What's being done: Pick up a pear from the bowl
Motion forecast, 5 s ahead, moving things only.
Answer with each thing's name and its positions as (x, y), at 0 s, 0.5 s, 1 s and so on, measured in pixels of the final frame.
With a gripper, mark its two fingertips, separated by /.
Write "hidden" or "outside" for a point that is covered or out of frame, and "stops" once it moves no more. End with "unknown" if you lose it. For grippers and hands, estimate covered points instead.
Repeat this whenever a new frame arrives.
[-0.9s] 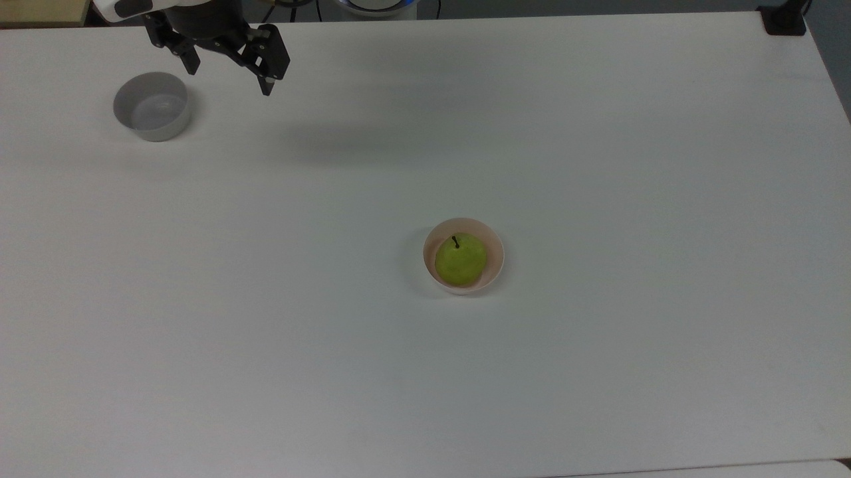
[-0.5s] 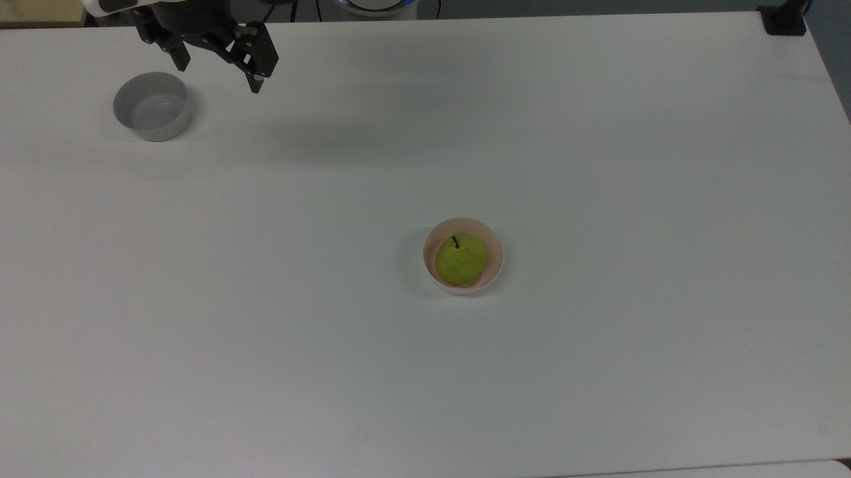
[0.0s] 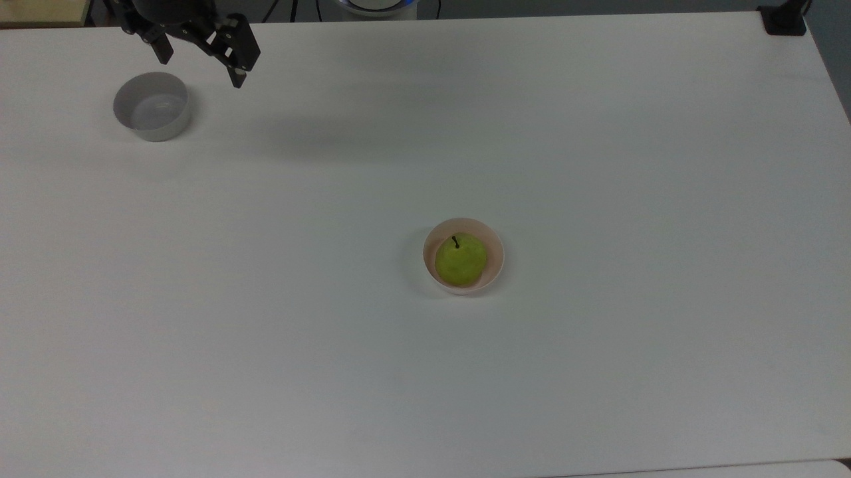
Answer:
green pear: (461, 259) (461, 259) (461, 259) (461, 259) (461, 259) (461, 259) (463, 260) (464, 263) (462, 263) (443, 214) (318, 156)
black two-finger gripper: (165, 62)/(237, 86) (219, 109)/(298, 125) (347, 167)/(427, 173) (386, 207)/(460, 212) (414, 232)/(481, 235) (427, 243)/(493, 244) (435, 254)/(494, 254) (439, 260)/(490, 260) (438, 260)/(489, 260) (414, 213)/(474, 213) (289, 155)/(348, 154)

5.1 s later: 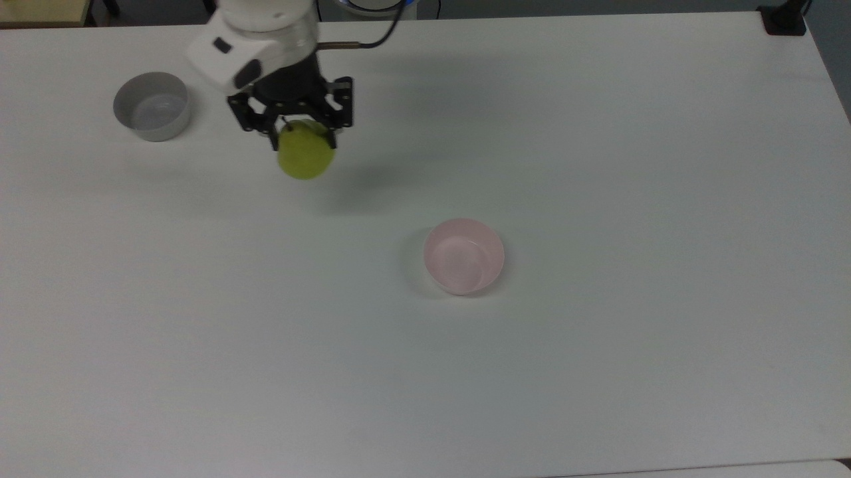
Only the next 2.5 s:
green pear: (304, 150) (311, 167) (311, 186) stops
black two-finger gripper: (275, 149)/(334, 147) (284, 167)/(338, 164) (286, 185)/(336, 181) (278, 191)/(336, 188) (253, 157)/(324, 157) (236, 102)/(313, 107)

